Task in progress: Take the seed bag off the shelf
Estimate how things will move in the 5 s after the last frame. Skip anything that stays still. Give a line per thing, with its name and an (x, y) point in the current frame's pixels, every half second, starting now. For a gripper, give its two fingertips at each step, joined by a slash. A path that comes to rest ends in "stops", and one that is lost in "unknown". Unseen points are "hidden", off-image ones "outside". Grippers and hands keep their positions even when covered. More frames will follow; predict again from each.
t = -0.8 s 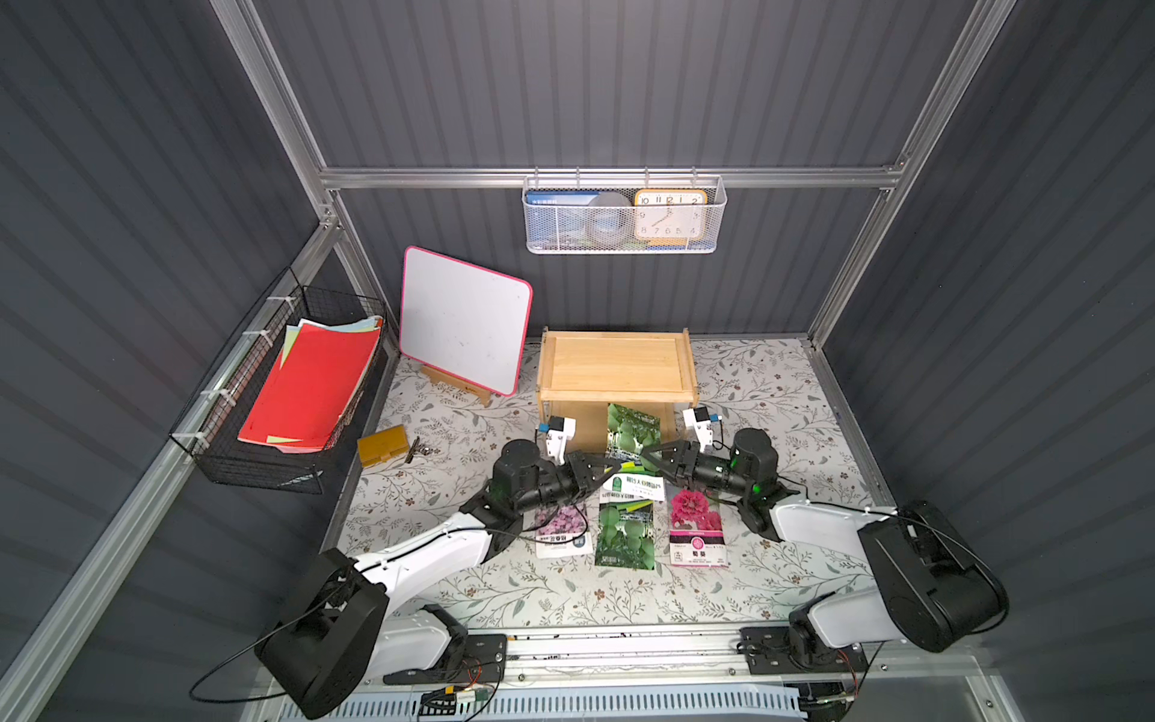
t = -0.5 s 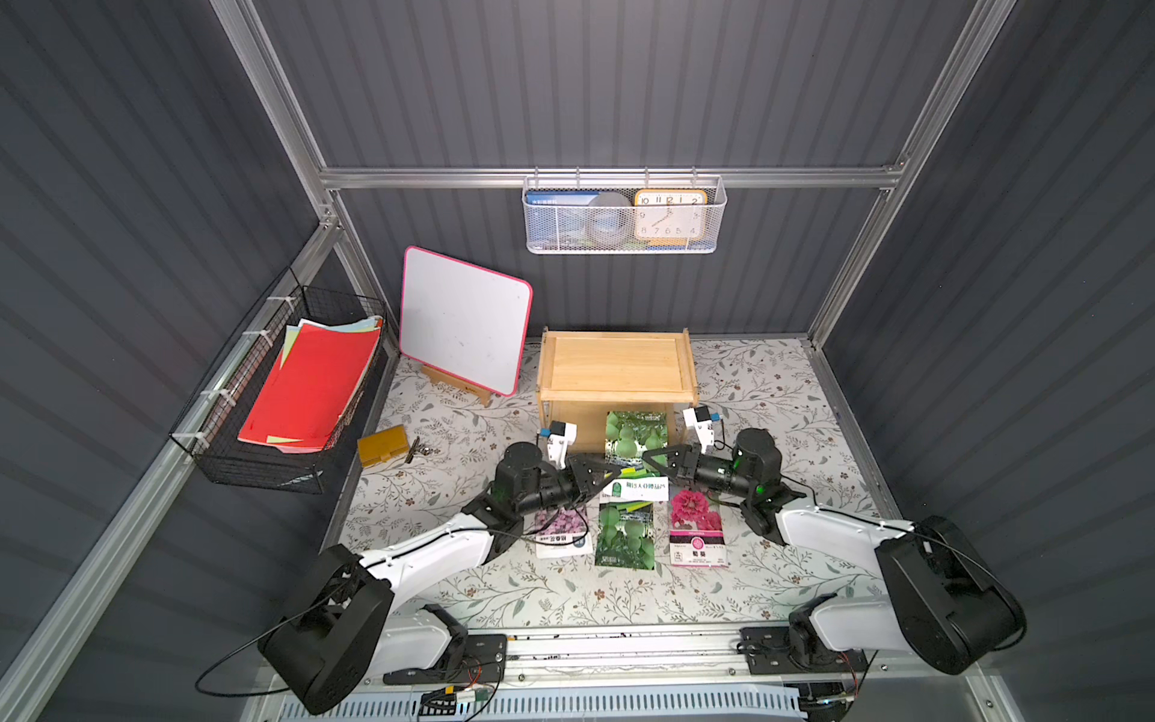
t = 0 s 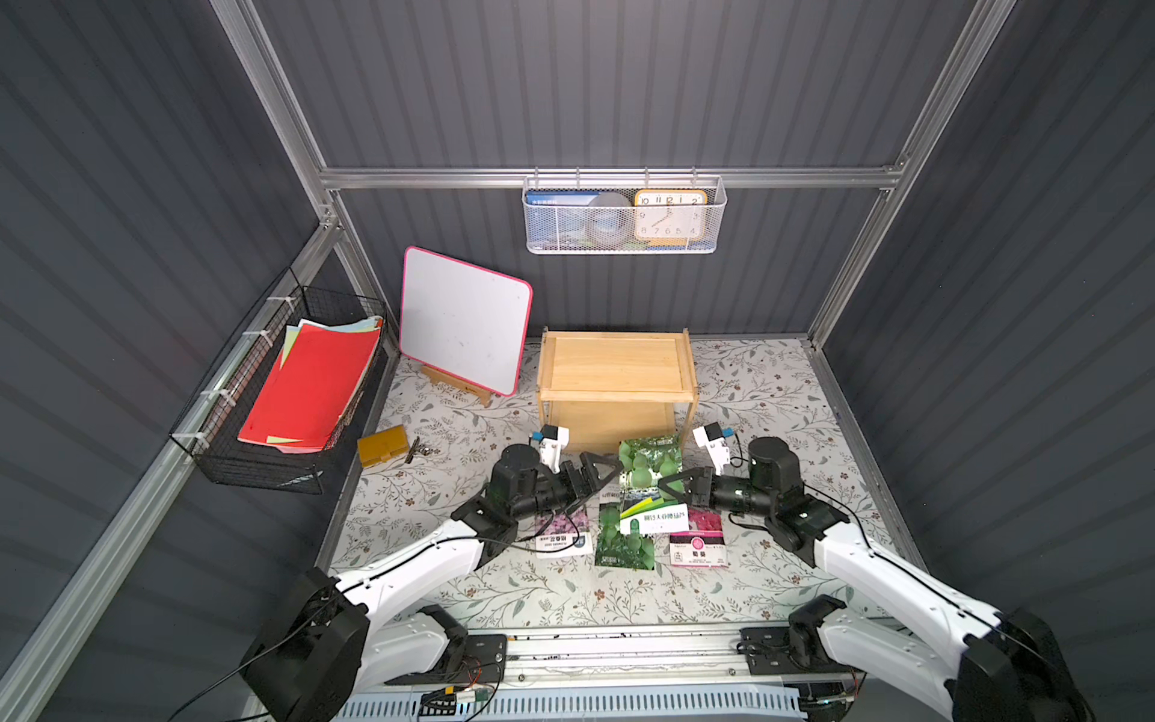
green seed bag: (652, 486) (702, 507) (731, 480) (751, 456) (753, 434) (745, 433) (738, 442) stops
robot's left gripper: (602, 481)/(622, 465) (601, 476)/(622, 463) (600, 473)/(621, 462) (600, 470)/(621, 461) (603, 461)/(625, 453) (609, 449)/(633, 443) (609, 449)/(635, 443) (609, 450)/(635, 443) (601, 445)/(630, 440) (445, 362)/(492, 341) (420, 429)/(463, 407)
robot's right gripper: (658, 479)/(658, 479) (707, 502)/(707, 502) (750, 486)/(750, 486) (763, 447)/(763, 447) (767, 429)/(767, 429) (754, 434)/(754, 434) (746, 443)/(746, 443) (740, 438)/(753, 449) (752, 438)/(783, 457) (753, 440)/(795, 450) (737, 454)/(781, 459)

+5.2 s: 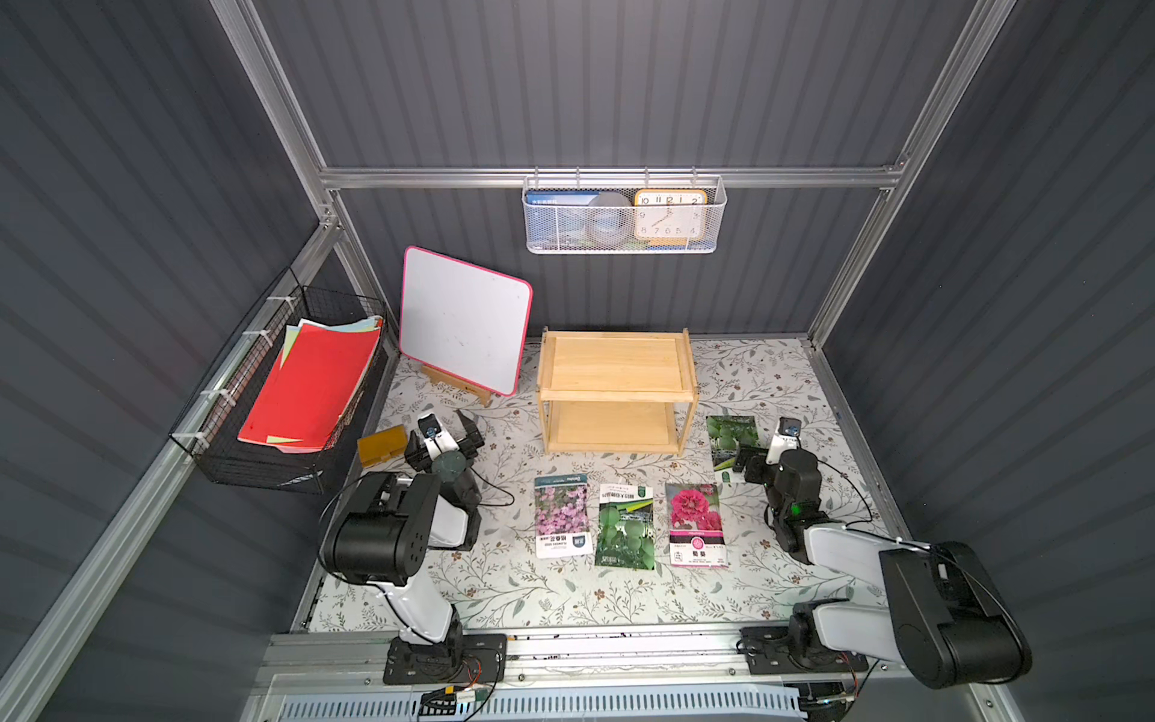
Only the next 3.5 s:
robot's left gripper: (416, 428)/(459, 409) (413, 399)/(457, 386) stops

